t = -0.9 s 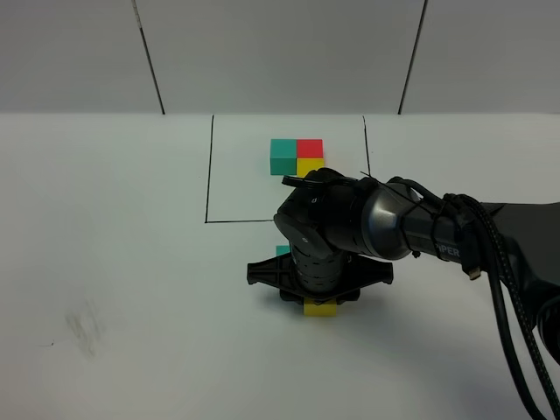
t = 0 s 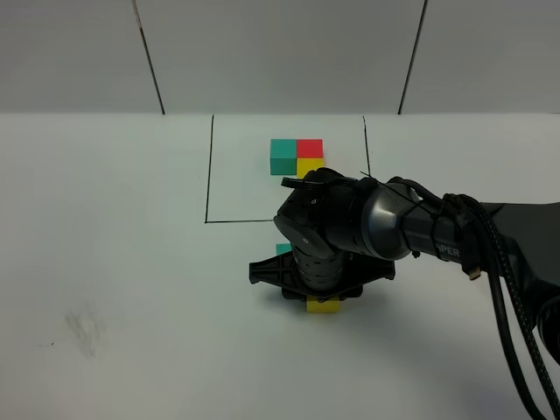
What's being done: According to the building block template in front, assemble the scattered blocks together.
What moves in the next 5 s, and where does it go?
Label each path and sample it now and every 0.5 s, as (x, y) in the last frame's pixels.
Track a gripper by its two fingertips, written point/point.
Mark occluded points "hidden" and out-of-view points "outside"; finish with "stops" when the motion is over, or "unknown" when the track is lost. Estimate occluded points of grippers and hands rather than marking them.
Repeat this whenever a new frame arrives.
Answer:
black robot gripper: (304, 295)/(341, 294) (301, 295)/(342, 294) (297, 296)/(350, 293) (307, 289)/(361, 284) (330, 249)/(383, 245) (353, 209)/(405, 206) (474, 133)/(529, 130) outside outside outside outside

